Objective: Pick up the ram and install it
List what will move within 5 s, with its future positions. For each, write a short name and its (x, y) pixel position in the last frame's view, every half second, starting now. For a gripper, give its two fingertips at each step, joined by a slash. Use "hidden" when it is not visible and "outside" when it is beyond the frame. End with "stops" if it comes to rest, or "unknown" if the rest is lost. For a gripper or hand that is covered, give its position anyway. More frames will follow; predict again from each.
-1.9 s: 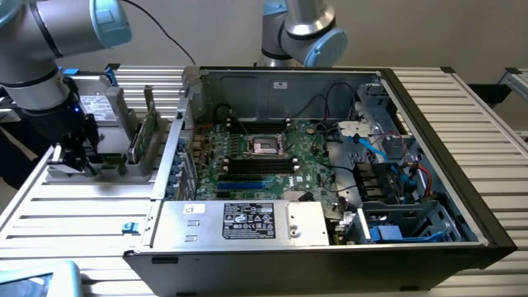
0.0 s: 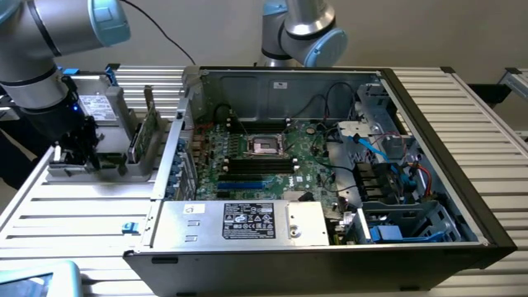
green RAM stick: (86, 168) (81, 163) (76, 157) (70, 150) (64, 141) (59, 133) (58, 123) (62, 113) (68, 103) (79, 99) (91, 94)
gripper: (94, 167)/(93, 169) (91, 163)/(90, 164) (88, 157)/(87, 159) (83, 149)/(82, 151) (77, 141)/(76, 143) (72, 133)/(71, 135) (72, 123)/(70, 125) (77, 114)/(75, 115) (83, 103)/(82, 105) (93, 96)/(92, 98) (105, 93)/(104, 94)

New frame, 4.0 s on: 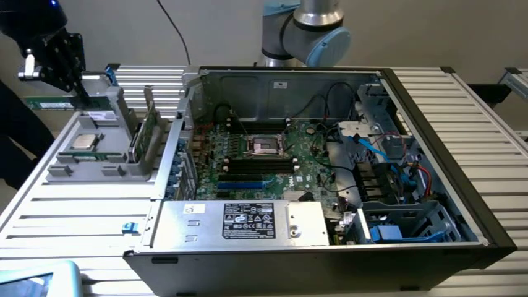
green RAM stick: (68, 103) (79, 99) (91, 94) (103, 90) (116, 87) (130, 84) (143, 83) (158, 82) (173, 82) (187, 82) (202, 83)
gripper: (83, 103)/(82, 105) (93, 96)/(92, 98) (105, 93)/(104, 94) (118, 89)/(117, 91) (131, 86)/(130, 88) (145, 83)/(144, 85) (159, 82)/(158, 83) (173, 81)/(173, 83) (188, 81)/(187, 83) (202, 81)/(202, 83) (216, 82)/(216, 83)

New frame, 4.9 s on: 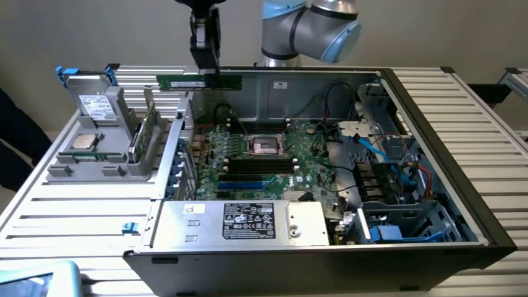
green RAM stick: (199, 83) (214, 84) (228, 85) (241, 86) (250, 87) (254, 90) (256, 91) stops
gripper: (213, 81)/(213, 83) (228, 82)/(228, 84) (242, 84)/(242, 86) (255, 85)/(255, 87) (265, 87)/(265, 88) (267, 89)/(267, 91) (267, 90)/(268, 92) stops

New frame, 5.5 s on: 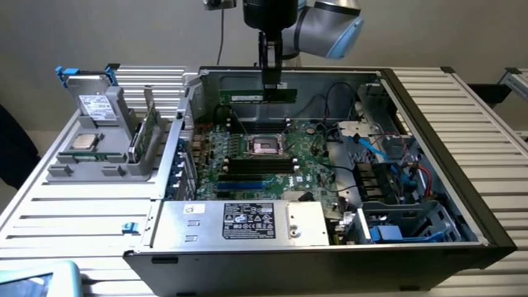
green RAM stick: (258, 97) (258, 103) (257, 109) (257, 114) (257, 114) (258, 117) (259, 122) (262, 126) (262, 129) (262, 130) (262, 134)
gripper: (270, 95)/(270, 97) (270, 102)/(270, 103) (270, 108)/(270, 110) (270, 113)/(270, 115) (270, 113)/(270, 115) (270, 116)/(270, 118) (270, 120)/(271, 122) (273, 125)/(273, 127) (272, 128)/(273, 129) (272, 129)/(272, 131) (272, 133)/(272, 135)

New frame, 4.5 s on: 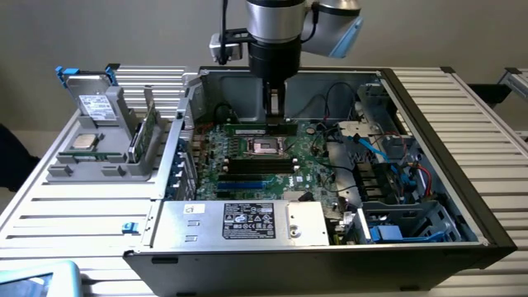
green RAM stick: (262, 130) (262, 134) (262, 137) (262, 141) (262, 144) (261, 148) (261, 151) (261, 153) stops
gripper: (272, 129)/(272, 131) (272, 133)/(272, 135) (272, 137)/(272, 138) (272, 140)/(272, 142) (272, 143)/(272, 145) (272, 147)/(272, 148) (272, 150)/(272, 152) (272, 152)/(272, 154) stops

